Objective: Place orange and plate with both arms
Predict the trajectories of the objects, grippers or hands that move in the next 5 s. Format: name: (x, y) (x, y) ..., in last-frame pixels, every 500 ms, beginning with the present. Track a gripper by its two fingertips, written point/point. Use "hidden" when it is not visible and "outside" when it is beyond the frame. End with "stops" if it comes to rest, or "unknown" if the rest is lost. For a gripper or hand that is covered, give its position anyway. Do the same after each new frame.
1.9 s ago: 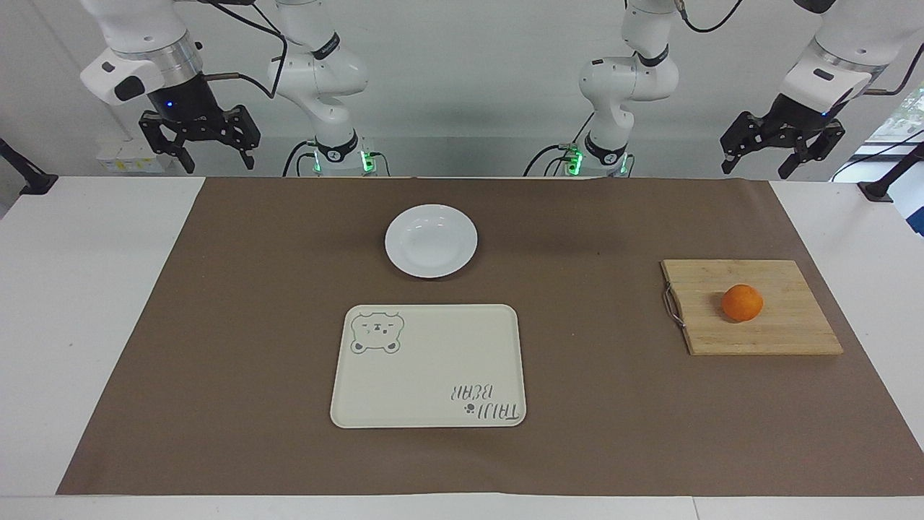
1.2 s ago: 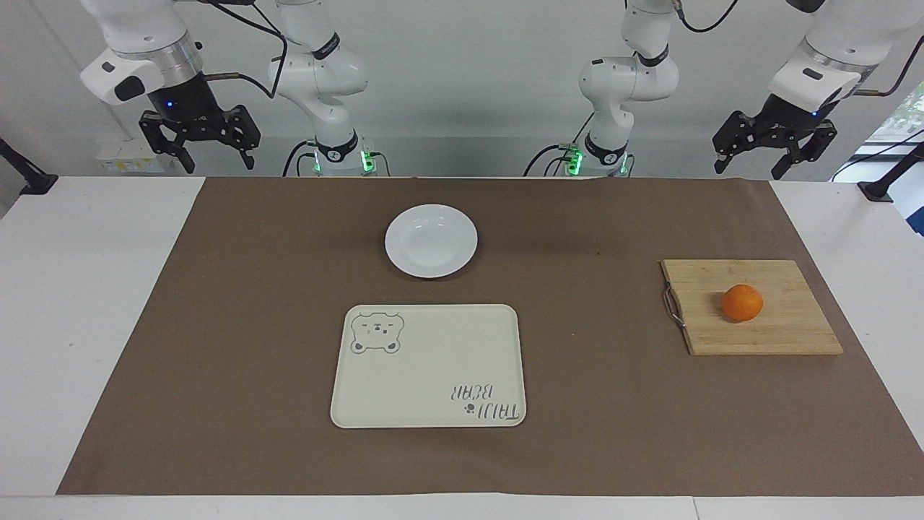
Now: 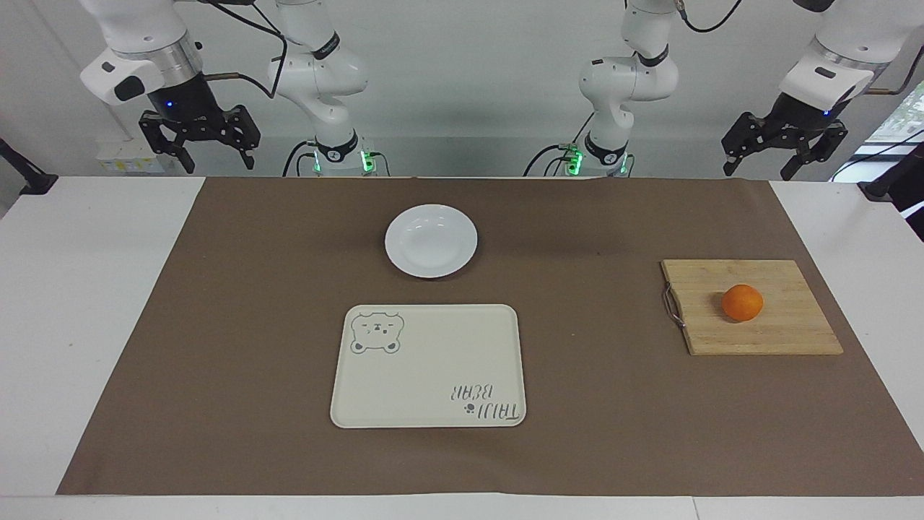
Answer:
orange: (742, 302) (742, 302) (742, 302) (742, 302) (742, 302) (743, 303) (745, 307) (709, 313) (604, 303) (485, 258) (437, 229)
robot's left gripper: (732, 171)/(786, 175) (733, 171)/(786, 175) (764, 180)/(817, 182) (776, 251)/(824, 254) (740, 288)/(783, 291) (729, 297)/(769, 299) (734, 302)/(766, 304) (706, 308)/(741, 312) (586, 300)/(619, 305) (465, 249)/(495, 258) (419, 215)/(446, 226)

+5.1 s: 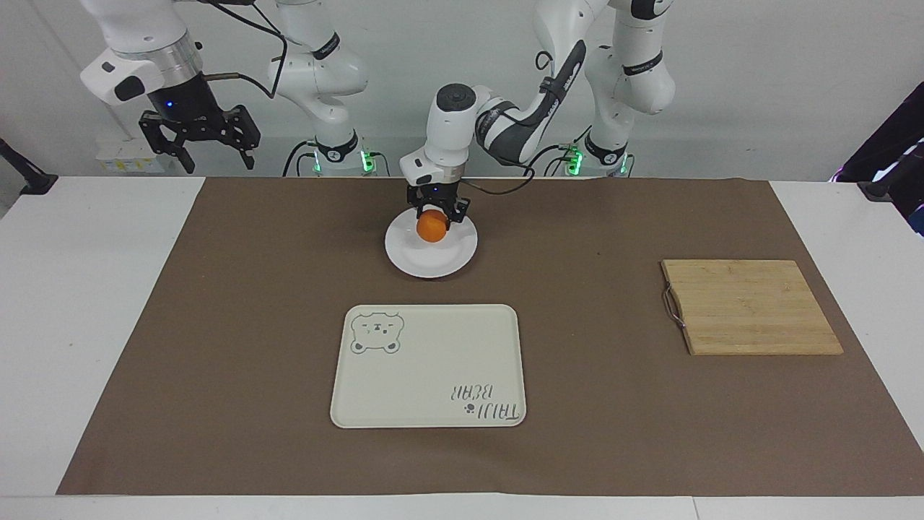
robot's left gripper: (418, 218)/(445, 228) (418, 223)/(449, 234) (440, 226)/(477, 236) (545, 265)/(589, 271) (642, 240)/(694, 248) (707, 191)/(762, 197) (722, 175)/(777, 181) stops
robot's right gripper: (193, 168)/(249, 165) (193, 168)/(249, 165) (193, 168)/(249, 165) (193, 167)/(248, 164) (211, 168)/(264, 162) (271, 203)/(312, 190) (312, 233)/(342, 212) (333, 237)/(357, 213) (345, 238)/(367, 213) (358, 240)/(376, 215) (373, 244)/(391, 220)

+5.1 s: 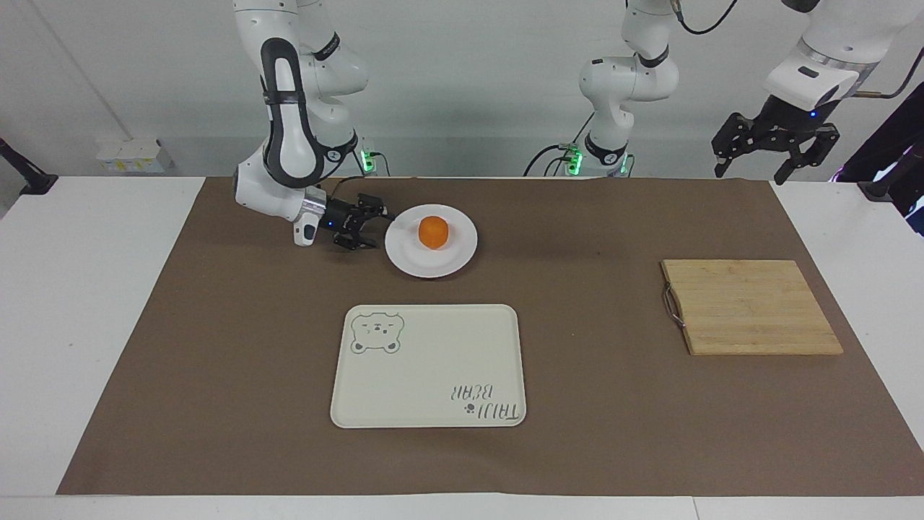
orange: (433, 231) (433, 231) (434, 228) (437, 215) (453, 216) (460, 225) (453, 241) (452, 294) (451, 355) (462, 357) (459, 350)
white plate: (432, 240) (432, 240) (433, 238) (436, 231) (440, 231) (441, 240) (435, 261) (436, 300) (438, 343) (442, 353) (439, 357)
robot's right gripper: (376, 244)/(393, 219) (386, 240)/(402, 216) (396, 232)/(400, 227) (399, 229)/(400, 228) (404, 225)/(404, 224) (403, 223)/(404, 222) (397, 244)/(397, 244) (391, 280)/(392, 279) (397, 318)/(398, 318) (404, 327)/(405, 326) (399, 332)/(400, 332)

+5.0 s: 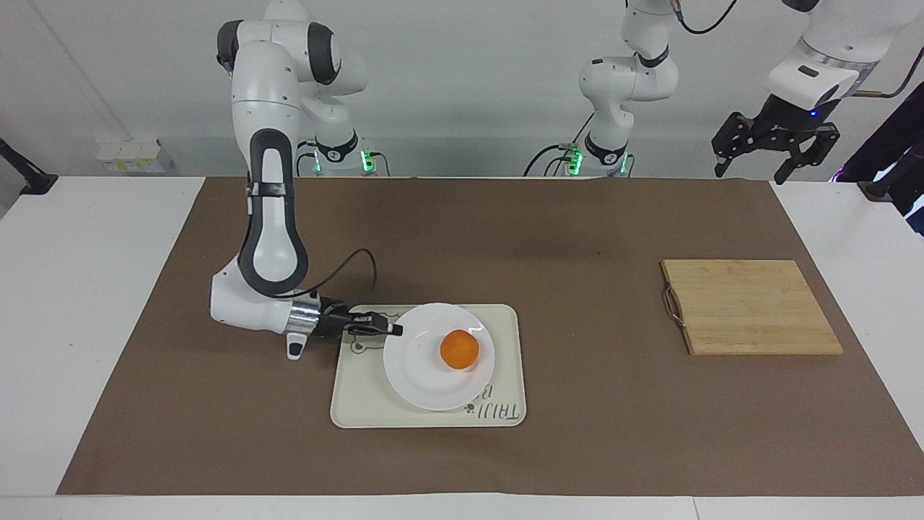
orange: (459, 350) (459, 351) (445, 333) (427, 328) (444, 331) stops
robot's right gripper: (400, 332)/(400, 332) (397, 333)/(400, 332) (373, 336)/(390, 330) (329, 333)/(361, 327) (273, 309)/(317, 303) (240, 266)/(288, 261) (214, 214)/(265, 210) (207, 165)/(258, 162) (202, 161)/(254, 161) (196, 147)/(249, 146) (192, 146)/(246, 145)

